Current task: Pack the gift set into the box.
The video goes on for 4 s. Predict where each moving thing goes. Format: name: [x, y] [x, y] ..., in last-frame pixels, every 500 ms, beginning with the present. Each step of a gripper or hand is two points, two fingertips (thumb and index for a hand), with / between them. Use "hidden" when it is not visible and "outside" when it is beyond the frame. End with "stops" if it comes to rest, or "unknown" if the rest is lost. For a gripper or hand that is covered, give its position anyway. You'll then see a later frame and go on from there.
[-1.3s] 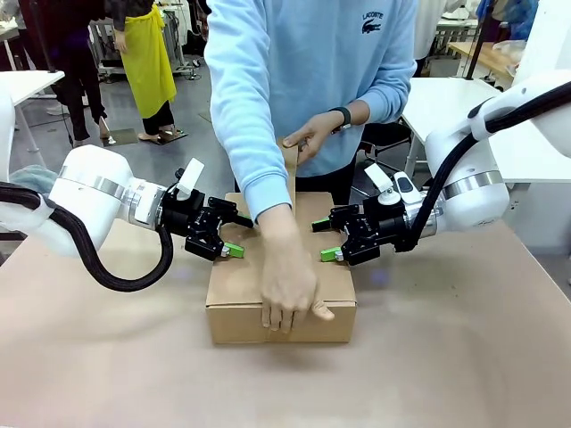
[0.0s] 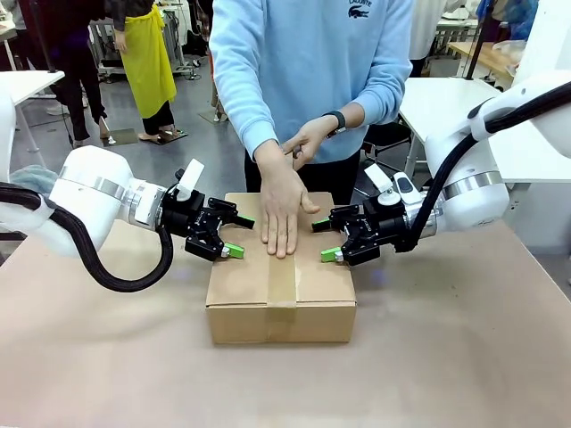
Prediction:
hand on the left: [319, 210]/[291, 252] [318, 198]/[291, 240] [317, 187]/[291, 228] [308, 188]/[288, 214] [304, 190]/[288, 206] [268, 201]/[254, 217] [238, 207]/[228, 223] [241, 201]/[233, 215] [227, 204]/[219, 217]
hand on the right: [282, 151]/[294, 169] [286, 158]/[295, 175] [289, 165]/[296, 181] [304, 174]/[310, 186] [325, 187]/[331, 195] [335, 199]/[343, 204] [336, 201]/[344, 206] [339, 202]/[348, 206] [345, 204]/[352, 210]
robot's left gripper: [244, 255]/[254, 225] [244, 255]/[254, 225] [244, 255]/[254, 225] [244, 255]/[254, 225] [244, 255]/[255, 225] [244, 255]/[255, 225] [205, 222]/[220, 188] [78, 216]/[97, 177] [93, 212]/[114, 172]
robot's right gripper: [313, 230]/[320, 256] [313, 230]/[320, 256] [313, 230]/[320, 256] [313, 230]/[320, 256] [312, 230]/[320, 256] [312, 230]/[320, 256] [320, 208]/[331, 238] [464, 175]/[469, 204] [433, 173]/[442, 204]

